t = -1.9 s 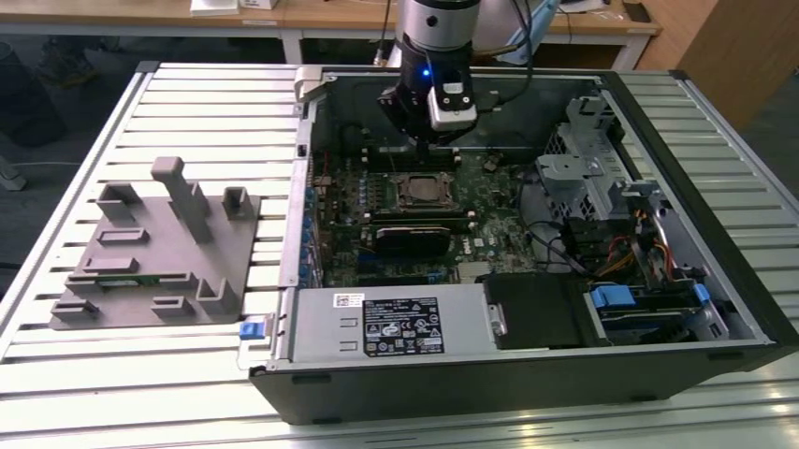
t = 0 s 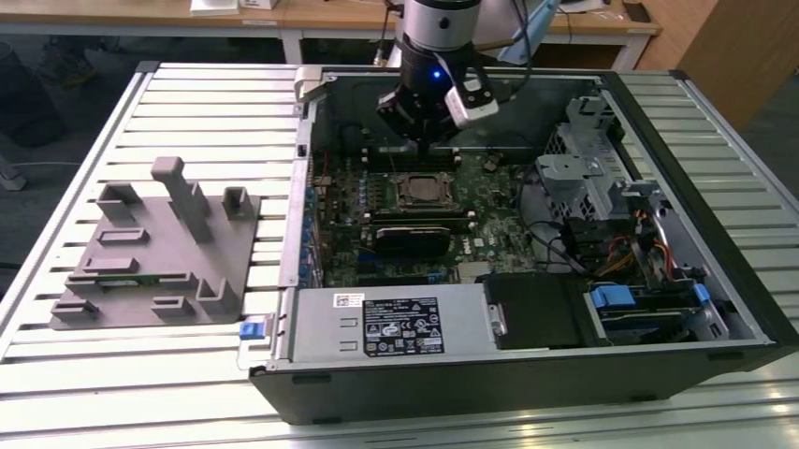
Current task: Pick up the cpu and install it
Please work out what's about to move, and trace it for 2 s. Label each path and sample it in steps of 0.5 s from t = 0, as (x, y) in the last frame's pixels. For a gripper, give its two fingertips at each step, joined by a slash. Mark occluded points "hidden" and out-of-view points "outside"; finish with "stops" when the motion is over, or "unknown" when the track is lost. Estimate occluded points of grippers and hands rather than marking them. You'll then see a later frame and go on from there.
gripper: (421, 162)/(421, 162) (421, 162)/(421, 162) (414, 162)/(414, 162) (407, 162)/(407, 162) (401, 163)/(400, 163)

